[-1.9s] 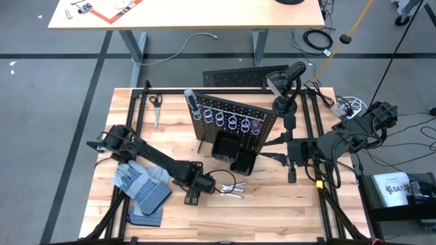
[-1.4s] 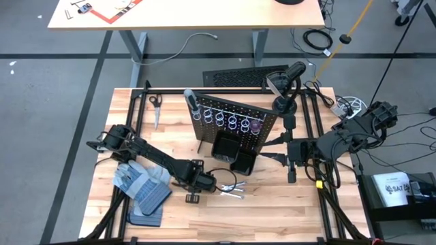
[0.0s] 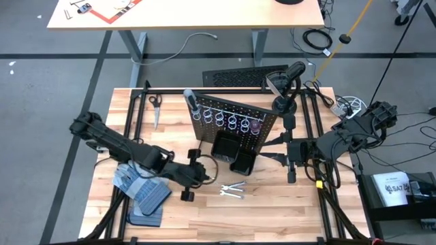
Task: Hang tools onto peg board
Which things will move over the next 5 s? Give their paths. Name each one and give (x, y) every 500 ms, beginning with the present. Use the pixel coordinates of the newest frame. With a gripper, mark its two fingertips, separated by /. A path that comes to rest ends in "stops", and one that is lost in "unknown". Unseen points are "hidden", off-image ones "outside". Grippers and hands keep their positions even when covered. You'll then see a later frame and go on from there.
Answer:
small silver wrench: (211, 179) (208, 163) (205, 146) (205, 131) (211, 120) (214, 112) (216, 109) stops
robot's left gripper: (208, 177)/(208, 177) (208, 170)/(208, 170) (202, 149)/(202, 149) (200, 125)/(200, 126) (209, 118)/(209, 118) (211, 109)/(211, 109) (212, 109)/(212, 110) (215, 108)/(215, 108) (216, 107)/(216, 107) (217, 103)/(217, 106) (216, 100)/(216, 105)

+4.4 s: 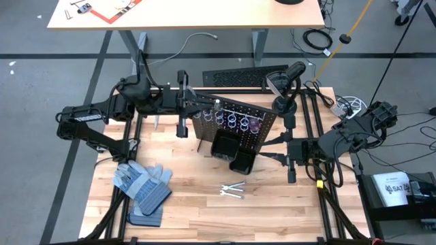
small silver wrench: (218, 105) (219, 105) (219, 115) (219, 115) (219, 115) (219, 115) (219, 115) (222, 117) (229, 123) (236, 128) (238, 129)
black pegboard with bins: (231, 128) (231, 127) (231, 127) (231, 127) (231, 127) (231, 127) (231, 127) (233, 129) (238, 133) (243, 138) (245, 139)
robot's left gripper: (217, 103)/(217, 106) (216, 101)/(217, 105) (216, 96)/(216, 101) (212, 94)/(213, 99) (197, 96)/(197, 101) (178, 88)/(180, 92) (168, 98)/(172, 103) (182, 102)/(189, 111) (193, 107)/(198, 117) (199, 116)/(202, 126) (202, 124)/(204, 135)
robot's right gripper: (258, 152)/(258, 145) (258, 152)/(258, 145) (258, 152)/(258, 145) (258, 152)/(258, 145) (259, 152)/(259, 145) (274, 138)/(275, 130) (262, 130)/(264, 110) (247, 132)/(249, 110) (235, 136)/(238, 114) (232, 137)/(234, 116) (233, 139)/(235, 119)

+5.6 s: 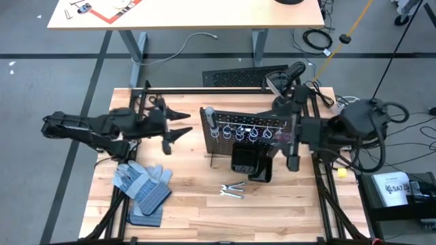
robot's left gripper: (190, 115)/(192, 127) (192, 117)/(194, 134) (225, 131)/(228, 147) (238, 120)/(241, 136) (248, 121)/(250, 136) (248, 122)/(249, 131) (250, 127)/(250, 130) (252, 127)/(252, 129) (250, 123)/(251, 128) (249, 124)/(250, 129) (247, 123)/(248, 125)
robot's right gripper: (255, 136)/(257, 114) (263, 132)/(265, 111) stops

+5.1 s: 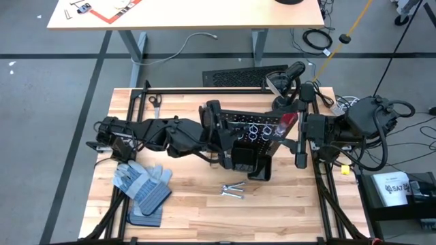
robot's left gripper: (247, 122)/(247, 125) (247, 121)/(247, 124) (246, 122)/(247, 124) (246, 122)/(247, 124) (246, 122)/(247, 125) (245, 122)/(246, 125) (245, 124)/(247, 134) (236, 122)/(241, 134) (209, 117)/(216, 126) (196, 135)/(202, 144) (197, 146)/(202, 151)
robot's right gripper: (263, 134)/(265, 113) (263, 135)/(264, 114) (255, 143)/(255, 123) (244, 135)/(247, 118) (244, 126)/(247, 116) (239, 126)/(240, 121) stops

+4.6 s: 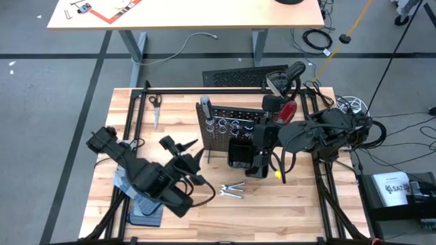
small silver wrench: (249, 128) (249, 128) (249, 128) (249, 128) (249, 128) (249, 128) (249, 128) (252, 127) (251, 123) (249, 120) (242, 116)
robot's left gripper: (197, 137)/(203, 145) (202, 154)/(204, 156) (237, 184)/(237, 185) (196, 146)/(196, 146) (187, 121)/(187, 122) (193, 119)/(196, 127) (206, 122)/(208, 132) (216, 131)/(217, 135) (217, 134)/(217, 137) (217, 138)/(217, 140) (217, 138)/(217, 141)
robot's right gripper: (238, 125)/(238, 123) (238, 125)/(238, 124) (238, 125)/(238, 124) (238, 126)/(239, 125) (238, 126)/(239, 125) (238, 126)/(239, 125) (238, 126)/(239, 125) (238, 124)/(238, 123) (236, 117)/(236, 116) (234, 109)/(234, 108) (232, 116)/(232, 115)

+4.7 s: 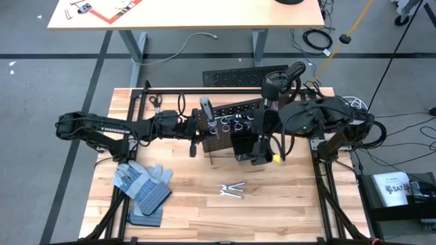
small silver wrench: (249, 118) (238, 115) (235, 121) (232, 127) (233, 122) (232, 125) (232, 125) (230, 125) (227, 125) stops
black pegboard with bins: (239, 128) (240, 128) (241, 134) (242, 140) (242, 140) (242, 140) (242, 139) (239, 138) (236, 137) stops
robot's left gripper: (217, 138)/(217, 140) (217, 139)/(217, 141) (217, 142)/(217, 144) (216, 144)/(215, 146) (215, 143)/(215, 146) (216, 142)/(215, 144) (216, 140)/(216, 142) (215, 134)/(213, 142) (206, 128)/(204, 136) (197, 127)/(196, 135) (191, 120)/(189, 129)
robot's right gripper: (233, 112)/(233, 110) (231, 116)/(231, 115) (230, 121)/(230, 120) (230, 121)/(229, 120) (230, 119)/(230, 118) (228, 122)/(227, 120) stops

